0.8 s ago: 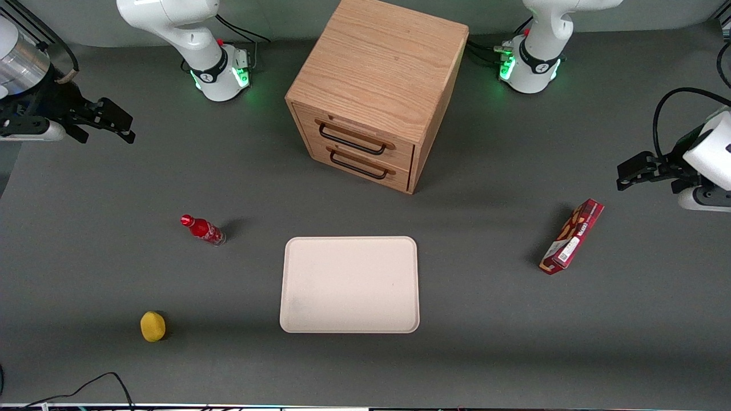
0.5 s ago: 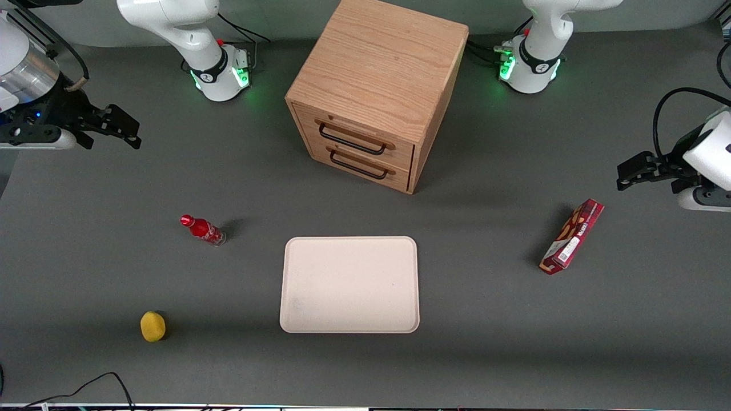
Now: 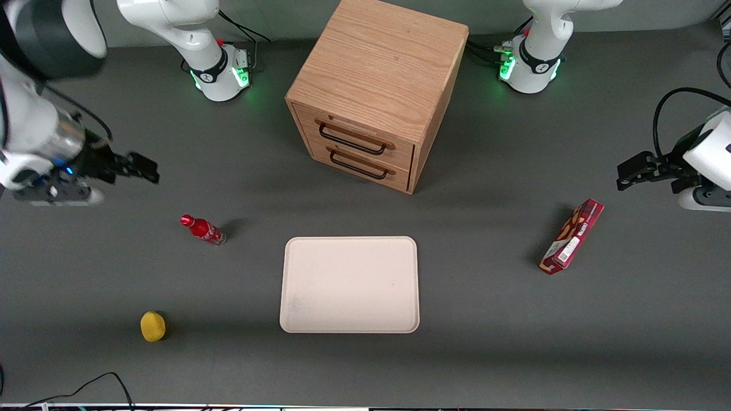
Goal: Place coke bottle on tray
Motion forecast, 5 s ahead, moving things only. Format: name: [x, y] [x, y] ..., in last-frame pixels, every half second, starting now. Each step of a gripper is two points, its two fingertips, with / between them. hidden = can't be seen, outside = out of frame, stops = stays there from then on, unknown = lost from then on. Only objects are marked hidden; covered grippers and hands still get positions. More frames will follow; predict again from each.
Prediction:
red coke bottle: [203, 229] [203, 229] [203, 229] [203, 229] [192, 224] [217, 247] [247, 272] [272, 297] [289, 304] [295, 307] [295, 308]
gripper: [117, 180]/[157, 180] [169, 222]/[202, 222] [176, 219]/[207, 218] [179, 220]/[198, 219] [174, 216]/[185, 215] [98, 162]/[113, 160] [187, 240]/[201, 239] [260, 285]/[273, 287] [277, 290]/[289, 292] [278, 289]/[300, 293] [213, 248]/[251, 255]

